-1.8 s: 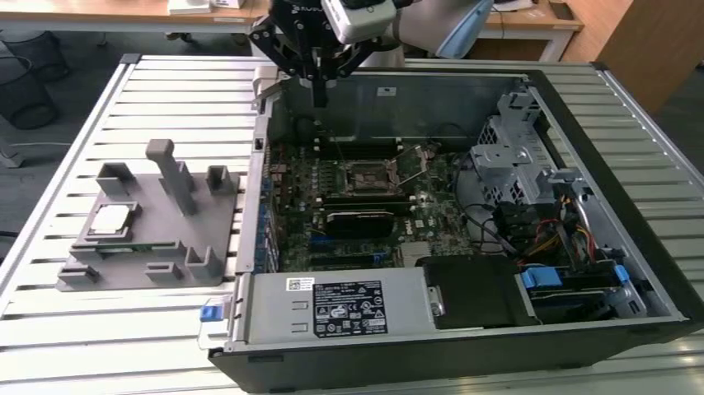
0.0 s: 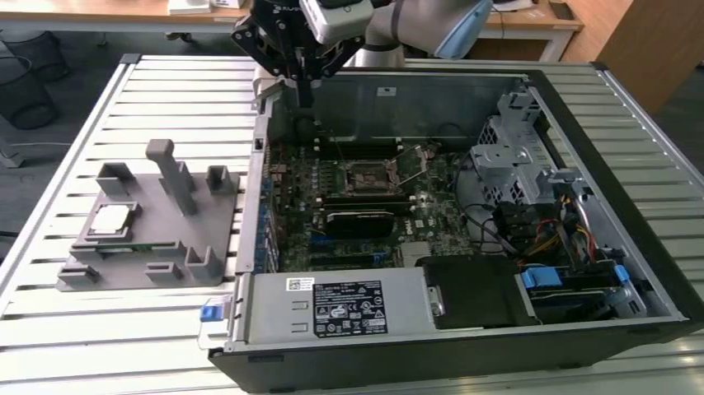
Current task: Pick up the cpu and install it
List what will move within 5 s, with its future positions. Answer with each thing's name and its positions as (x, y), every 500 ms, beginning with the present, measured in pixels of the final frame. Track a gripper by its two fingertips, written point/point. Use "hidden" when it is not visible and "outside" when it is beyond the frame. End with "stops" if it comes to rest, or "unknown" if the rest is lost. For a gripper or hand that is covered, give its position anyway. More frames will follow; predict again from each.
gripper: (308, 109)/(307, 109) (305, 109)/(304, 109) (302, 109)/(301, 109) (298, 109)/(298, 109) (295, 109)/(294, 109) (292, 109)/(291, 109) (290, 109)/(289, 109) (288, 109)/(287, 109) stops

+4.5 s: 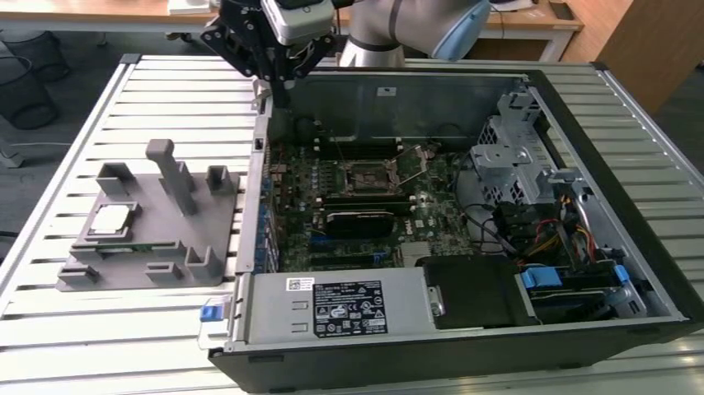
gripper: (284, 109)/(284, 109) (283, 110)/(282, 110) (281, 110)/(280, 110) (279, 110)/(278, 110) (278, 110)/(277, 110) (276, 110)/(275, 110) (274, 110)/(273, 110) (273, 110)/(272, 110) stops

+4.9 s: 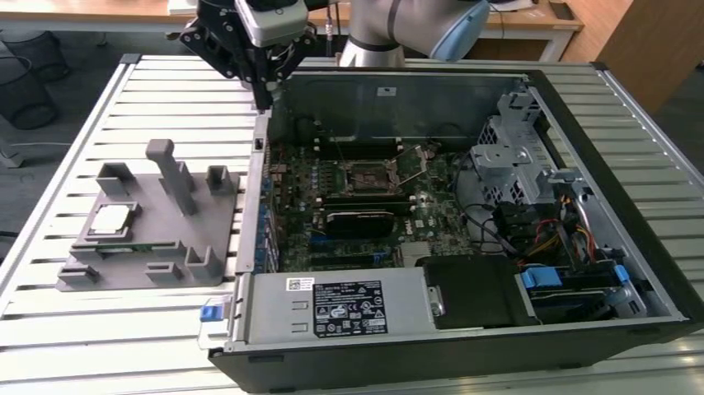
gripper: (268, 111)/(267, 111) (266, 111)/(266, 111) (265, 111)/(264, 111) (263, 111)/(262, 111) (262, 111)/(261, 111) (261, 111)/(260, 111) (259, 111)/(258, 111) stops

